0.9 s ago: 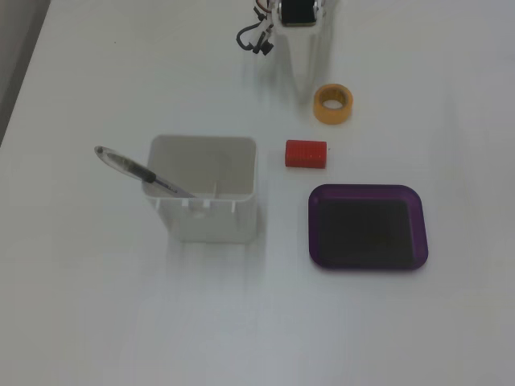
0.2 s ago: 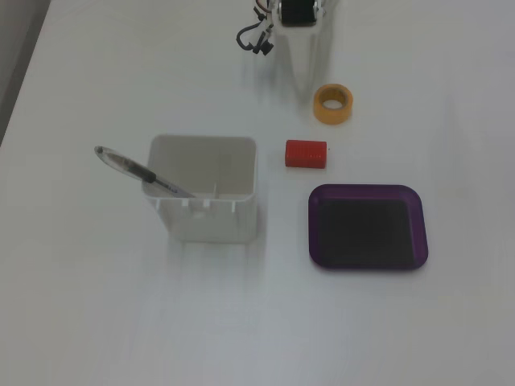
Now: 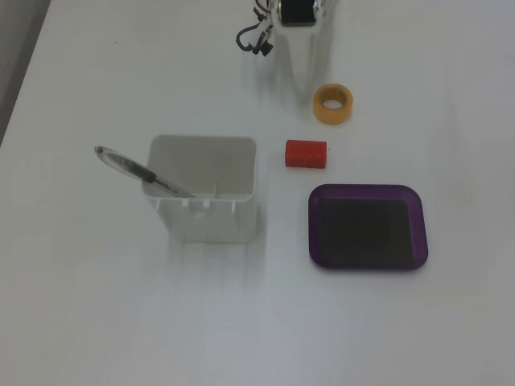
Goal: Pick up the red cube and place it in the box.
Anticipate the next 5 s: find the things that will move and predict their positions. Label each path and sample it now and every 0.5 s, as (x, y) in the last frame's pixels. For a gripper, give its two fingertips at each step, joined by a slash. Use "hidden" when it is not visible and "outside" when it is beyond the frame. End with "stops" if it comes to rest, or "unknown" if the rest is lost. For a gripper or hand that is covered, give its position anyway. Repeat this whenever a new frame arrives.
red cube: (306, 154) (306, 154) (306, 154) (306, 154) (306, 152) (308, 146) (357, 123) (418, 124) (431, 169) (386, 193) (378, 191)
gripper: (302, 85)/(302, 85) (306, 72)/(305, 72) (323, 108)/(323, 124) (312, 136)/(311, 156) (305, 145)/(302, 164) (303, 146)/(303, 151) (354, 120)/(355, 125) (415, 118)/(419, 122) (427, 167)/(430, 171) (381, 189)/(382, 194) (374, 186)/(375, 191)

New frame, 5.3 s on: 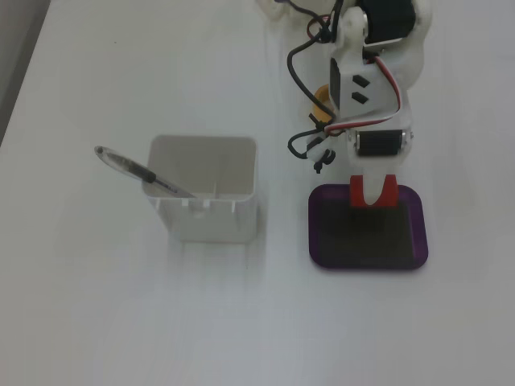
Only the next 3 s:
red cube: (373, 191) (369, 198) (369, 203) stops
gripper: (371, 185)/(372, 190) (365, 188)/(366, 198) (372, 187)/(374, 206) (370, 91)/(375, 110) (315, 31)/(315, 46) (296, 59)/(293, 66) (296, 75)/(294, 83)

